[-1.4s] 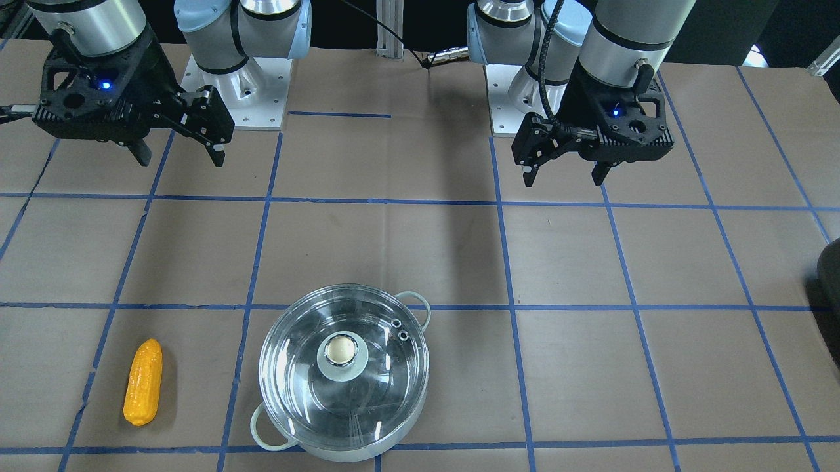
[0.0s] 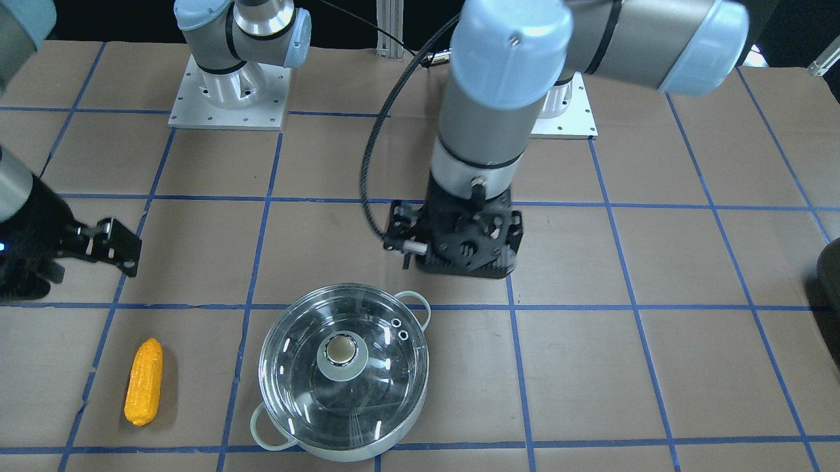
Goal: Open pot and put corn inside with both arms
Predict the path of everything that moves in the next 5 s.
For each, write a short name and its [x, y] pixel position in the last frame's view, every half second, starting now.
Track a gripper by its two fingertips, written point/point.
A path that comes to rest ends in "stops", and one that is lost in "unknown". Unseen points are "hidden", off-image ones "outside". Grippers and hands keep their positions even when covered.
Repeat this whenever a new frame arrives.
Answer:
yellow corn cob: [143, 382] [143, 382] [139, 370] [126, 330] [113, 290] [139, 266] [250, 302] [352, 362] [365, 363] stops
glass pot lid: [343, 366] [343, 366] [343, 366] [343, 366] [343, 366] [353, 361] [482, 349] [594, 351] [598, 367] [589, 378] [589, 378]
robot's left gripper: [480, 266]/[412, 261] [401, 328]/[335, 324] [382, 345]/[319, 342] [371, 343]/[309, 340] [365, 345]/[314, 341] [366, 331]/[331, 329] [512, 313]/[473, 309] [628, 331]/[594, 327] [621, 355]/[594, 351] [605, 362]/[581, 359] [624, 348]/[582, 344]
robot's right gripper: [137, 271]/[68, 277] [154, 388]/[98, 398] [166, 390]/[136, 396] [146, 377]/[121, 382] [124, 310]/[95, 315] [160, 278]/[131, 281] [277, 318]/[249, 320] [375, 361]/[351, 364] [378, 366]/[356, 369] [384, 364]/[340, 370] [339, 309]/[273, 315]

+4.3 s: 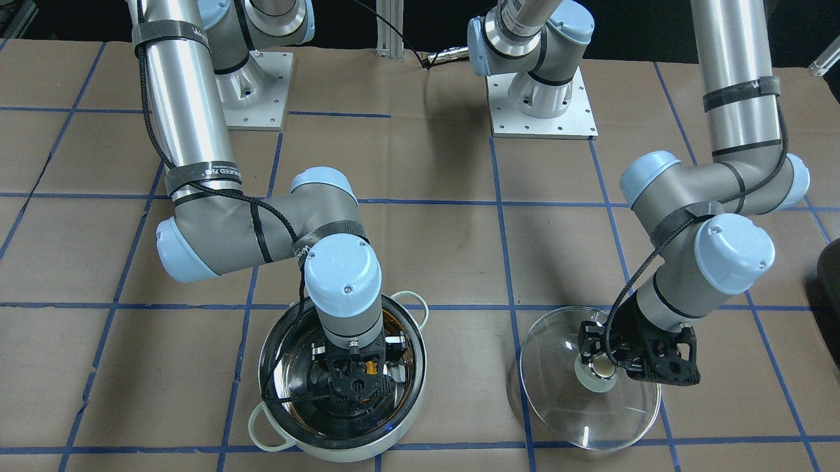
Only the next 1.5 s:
robot's left gripper: [609, 361]/[583, 358] [609, 362]/[583, 359] [639, 300]/[585, 296] [609, 202]/[547, 194]
robot's right gripper: [380, 365]/[351, 369] [372, 343]/[312, 351] [288, 245]/[220, 248] [263, 184]/[198, 186]

